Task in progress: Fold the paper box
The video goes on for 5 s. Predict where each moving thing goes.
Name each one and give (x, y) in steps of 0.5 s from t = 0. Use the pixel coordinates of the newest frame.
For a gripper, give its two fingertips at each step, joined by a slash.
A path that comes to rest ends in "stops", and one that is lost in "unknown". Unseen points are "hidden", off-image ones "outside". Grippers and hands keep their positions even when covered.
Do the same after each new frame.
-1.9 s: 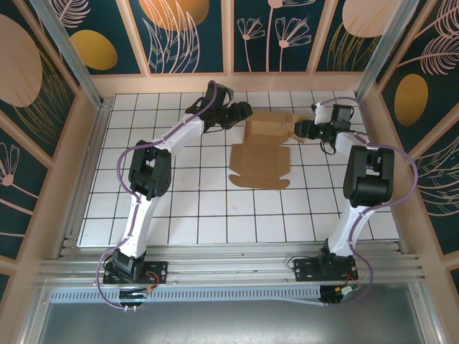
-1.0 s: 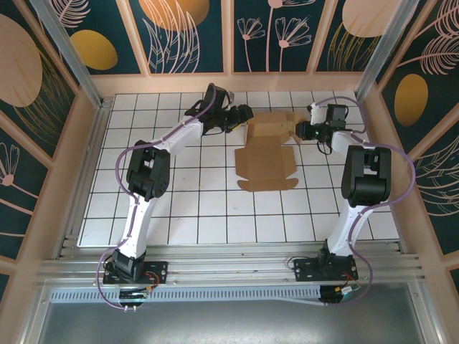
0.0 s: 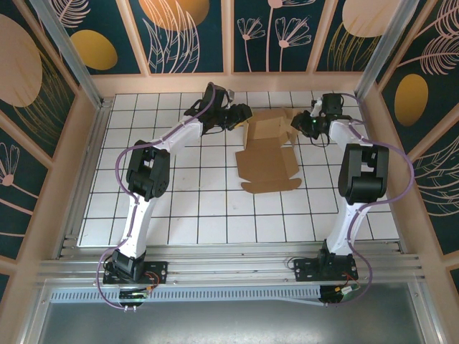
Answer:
brown cardboard box: (268, 150) (267, 149) (265, 149) (268, 146) (267, 147) (256, 138) (247, 129) (246, 123) (245, 118) stops
robot's left gripper: (243, 122)/(251, 116) (241, 121)/(249, 115) (240, 122)/(248, 116) (239, 122)/(247, 115) (239, 122)/(247, 116) (230, 119)/(244, 113) (215, 126)/(229, 122) (237, 142)/(243, 141) (241, 143)/(245, 143) (241, 148)/(245, 147) (231, 116)/(234, 116)
robot's right gripper: (291, 124)/(294, 127) (287, 124)/(291, 127) (285, 121)/(289, 125) (283, 115)/(287, 118) (281, 118)/(287, 121) (281, 125)/(283, 126) stops

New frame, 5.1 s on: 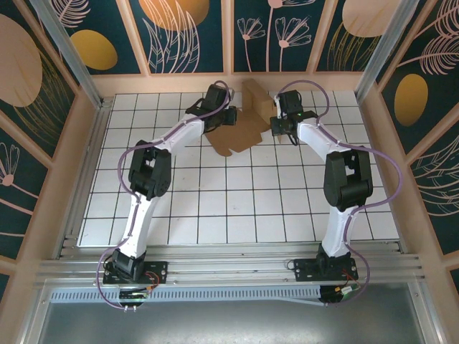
brown cardboard box: (244, 120) (244, 121) (245, 123) (245, 126) (242, 133) (239, 136) (237, 137) (237, 137) (240, 135) stops
robot's left gripper: (231, 116)/(234, 116) (241, 145)/(242, 145) (243, 145)/(244, 145) (246, 146)/(247, 146) (264, 158)/(266, 158) (254, 144)/(261, 144) (201, 98)/(213, 92) (214, 111)/(225, 105) (220, 109)/(227, 104) stops
robot's right gripper: (279, 126)/(280, 125) (278, 125)/(278, 125) (272, 124)/(273, 124) (267, 122)/(268, 123) (263, 123)/(265, 124) (261, 128)/(263, 128) (262, 129)/(263, 129) (261, 129)/(263, 129) (256, 127)/(259, 127) (250, 125)/(259, 126) (259, 126)/(272, 128)

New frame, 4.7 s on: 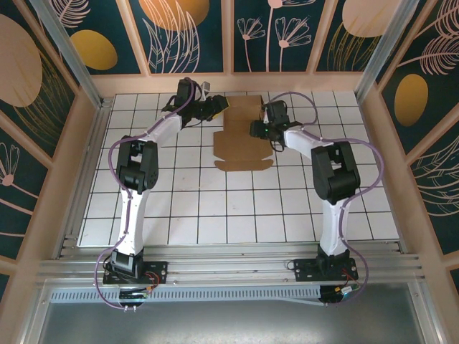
brown cardboard box: (243, 134) (243, 134) (243, 134) (243, 134) (244, 133) (244, 130) (241, 132) (237, 136) (234, 138) (235, 138) (238, 136)
robot's left gripper: (221, 111)/(228, 105) (221, 111)/(228, 105) (221, 111)/(228, 105) (221, 110)/(229, 105) (221, 111)/(229, 105) (220, 110)/(227, 105) (212, 107)/(223, 100) (204, 102)/(218, 93) (206, 117)/(219, 110) stops
robot's right gripper: (253, 129)/(265, 131) (265, 121)/(281, 123) (273, 123)/(287, 109) (262, 122)/(269, 109) (254, 118)/(260, 106) (252, 107)/(255, 103) (249, 103)/(249, 103) (244, 105)/(244, 105) (240, 112)/(242, 110) (233, 113)/(238, 109) (229, 112)/(233, 110)

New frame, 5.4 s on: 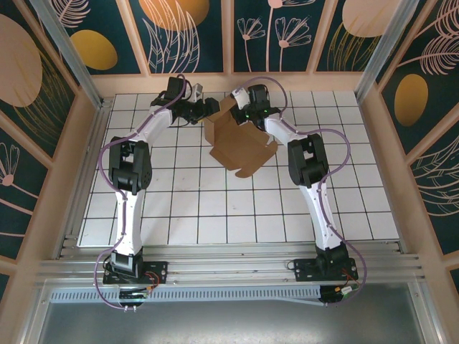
brown cardboard box: (237, 136) (236, 135) (235, 136) (245, 141) (261, 150) (270, 155) (268, 155) (265, 155) (255, 148) (240, 137) (234, 132)
robot's left gripper: (208, 117)/(219, 111) (208, 117)/(220, 111) (206, 116)/(218, 110) (198, 106)/(213, 99) (186, 116)/(201, 109) (191, 119)/(204, 111) (191, 116)/(206, 113) (212, 149)/(222, 167) (198, 166)/(208, 189) (188, 139)/(211, 152) (186, 109)/(205, 120)
robot's right gripper: (232, 111)/(233, 111) (232, 111)/(235, 110) (233, 110)/(234, 110) (249, 111)/(250, 110) (248, 143)/(248, 142) (248, 161)/(243, 151) (226, 144)/(237, 132) (277, 187)/(290, 199) (268, 179)/(273, 183) (269, 145)/(276, 146) (269, 133)/(283, 126)

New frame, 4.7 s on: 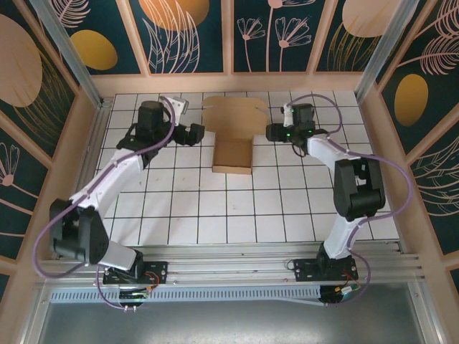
brown cardboard box: (234, 132) (234, 132) (234, 132) (229, 127) (227, 126) (229, 128) (231, 129) (232, 135) (232, 142) (232, 148) (232, 151)
robot's left gripper: (179, 119)/(202, 127) (191, 107)/(207, 121) (202, 114)/(211, 122) (205, 118)/(209, 120) (208, 116)/(212, 117) (208, 121)/(212, 122) (211, 125)/(214, 126) (213, 130)/(216, 130) (212, 137)/(215, 137) (214, 142)/(216, 141) (219, 163)/(222, 163)
robot's right gripper: (269, 131)/(284, 130) (263, 128)/(274, 120) (260, 122)/(263, 120) (255, 119)/(256, 119) (250, 119)/(250, 119) (250, 118)/(250, 118) (250, 119)/(250, 119) (252, 128)/(252, 128) (252, 134)/(252, 134) (252, 141)/(252, 141) (252, 147)/(252, 147)

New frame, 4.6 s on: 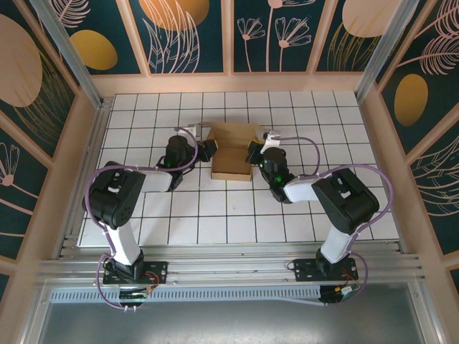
robot's left gripper: (214, 143)/(217, 143) (219, 164)/(221, 164) (211, 169)/(218, 169) (191, 151)/(209, 157) (182, 140)/(204, 150) (193, 133)/(210, 144) (182, 127)/(201, 141) (195, 117)/(206, 139) (206, 104)/(213, 121) (210, 117)/(210, 117) (210, 126)/(210, 126)

